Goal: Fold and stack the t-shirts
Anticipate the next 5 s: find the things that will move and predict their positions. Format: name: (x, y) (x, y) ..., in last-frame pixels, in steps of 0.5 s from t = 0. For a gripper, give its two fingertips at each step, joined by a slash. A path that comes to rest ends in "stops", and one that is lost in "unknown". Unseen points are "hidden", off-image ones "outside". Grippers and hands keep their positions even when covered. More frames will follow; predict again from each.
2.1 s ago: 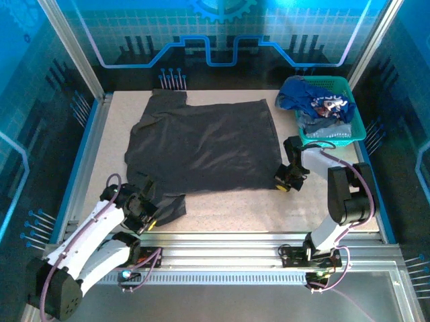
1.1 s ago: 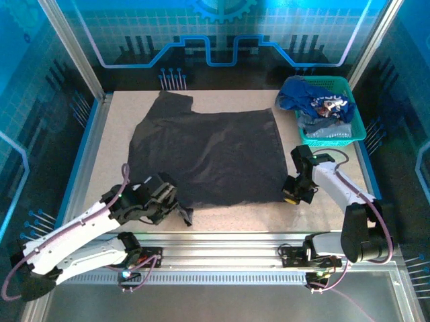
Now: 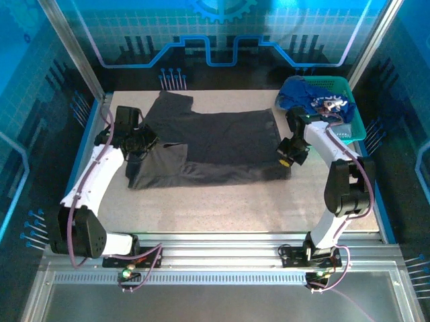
dark grey t-shirt: (203, 146) (203, 144) (203, 144) (203, 143) (202, 143) (202, 143) (202, 143) (202, 144) (203, 157) (204, 170) (204, 173)
robot's left gripper: (155, 142)/(155, 142) (152, 134)/(153, 134) (152, 132)/(152, 132) (151, 133)/(151, 133) (137, 145)/(149, 133) (126, 190)/(131, 175) (133, 188)/(134, 180) (129, 184)/(129, 184) (124, 192)/(124, 192) (122, 209)/(122, 209) (118, 203)/(125, 187)
robot's right gripper: (284, 163)/(284, 164) (284, 157)/(284, 157) (281, 154)/(281, 154) (279, 150)/(280, 150) (276, 147)/(287, 153) (282, 175)/(293, 183) (282, 173)/(290, 181) (284, 170)/(284, 170) (290, 186)/(290, 186) (295, 208)/(295, 208) (294, 197)/(305, 202)

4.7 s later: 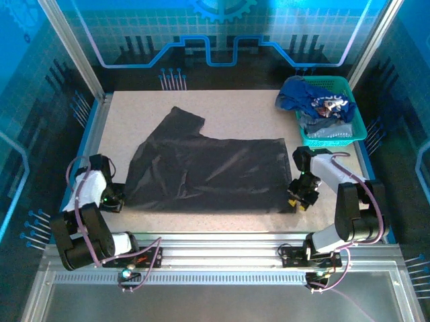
robot's left gripper: (120, 207)/(120, 207) (134, 159)/(142, 146) (152, 146)/(156, 141) (132, 156)/(136, 151) (125, 142)/(132, 133) (167, 112)/(173, 102) (169, 110)/(175, 102) (169, 110)/(175, 101) (167, 104)/(173, 96) (168, 116)/(175, 110) (170, 117)/(170, 117)
robot's right gripper: (294, 205)/(300, 209) (275, 169)/(285, 173) (260, 155)/(268, 157) (251, 165)/(259, 167) (256, 150)/(265, 153) (273, 144)/(282, 148) (278, 147)/(279, 147) (281, 140)/(282, 140) (272, 143)/(279, 145) stops

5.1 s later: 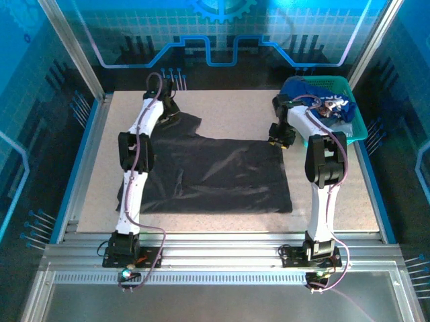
dark grey t-shirt: (202, 172) (202, 170) (202, 173) (203, 176) (204, 179) (204, 183) stops
robot's left gripper: (170, 117)/(170, 117) (170, 98)/(170, 98) (171, 101)/(171, 101) (161, 106)/(161, 106) (142, 150)/(142, 150) (133, 171)/(134, 171) (132, 193)/(132, 193) (132, 194)/(133, 194) (133, 193)/(133, 193) (133, 193)/(133, 192) (132, 203)/(142, 194)
robot's right gripper: (274, 144)/(281, 146) (273, 140)/(281, 143) (277, 141)/(278, 141) (282, 139)/(282, 139) (285, 160)/(286, 160) (288, 170)/(288, 170) (287, 182)/(295, 185) (281, 182)/(289, 187) (284, 193)/(286, 195) (290, 184)/(290, 184) (290, 184)/(296, 188)

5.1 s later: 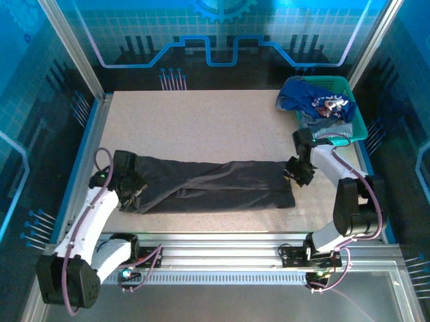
robot's left gripper: (129, 196)/(141, 185) (129, 163)/(136, 154) (135, 162)/(135, 162) (128, 158)/(128, 158) (126, 152)/(134, 144) (149, 182)/(153, 175) (152, 181)/(156, 169) (159, 173)/(159, 172) (160, 177)/(160, 177) (173, 196)/(173, 196) (168, 215)/(168, 215)
robot's right gripper: (288, 178)/(295, 183) (274, 166)/(280, 169) (273, 165)/(279, 167) (274, 164)/(279, 166) (262, 153)/(271, 155) (245, 161)/(253, 163) (237, 165)/(246, 167) (237, 164)/(246, 166) (238, 161)/(246, 163) (240, 159)/(248, 161) (249, 168)/(258, 170)

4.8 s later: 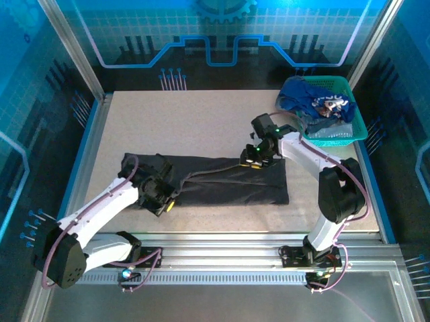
robot's left gripper: (170, 207)/(170, 207) (169, 200)/(172, 196) (162, 183)/(167, 176) (158, 197)/(163, 192) (156, 202)/(160, 198) (141, 197)/(148, 185) (162, 198)/(168, 190) (175, 214)/(178, 212) (153, 194)/(156, 186) (130, 186)/(137, 178) (133, 191)/(140, 184)
robot's right gripper: (243, 164)/(252, 166) (271, 180)/(280, 185) (278, 181)/(284, 186) (282, 183)/(283, 183) (289, 176)/(289, 176) (280, 168)/(287, 171) (255, 165)/(262, 167) (254, 165)/(261, 166) (247, 165)/(255, 167) (236, 168)/(243, 170) (233, 166)/(240, 169)

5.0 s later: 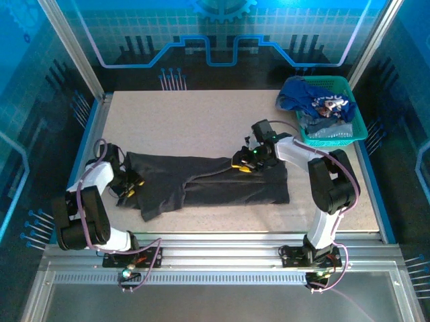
dark grey t-shirt: (201, 182) (201, 182) (201, 182) (201, 182) (202, 181) (202, 181) (205, 177) (211, 170) (217, 163) (219, 160) (219, 160)
robot's left gripper: (133, 191)/(140, 184) (136, 192)/(139, 189) (134, 181)/(134, 181) (131, 168)/(131, 168) (123, 172)/(132, 164) (145, 178)/(146, 175) (155, 157)/(157, 154) (201, 111)/(204, 105) (191, 114)/(197, 105) (208, 225)/(218, 219) (184, 152)/(187, 145)
robot's right gripper: (233, 166)/(240, 169) (234, 170)/(241, 173) (235, 171)/(241, 174) (236, 172)/(241, 174) (240, 168)/(246, 171) (249, 163)/(255, 165) (265, 170)/(271, 172) (252, 190)/(258, 193) (245, 171)/(254, 175) (264, 191)/(274, 194) (238, 150)/(244, 151)

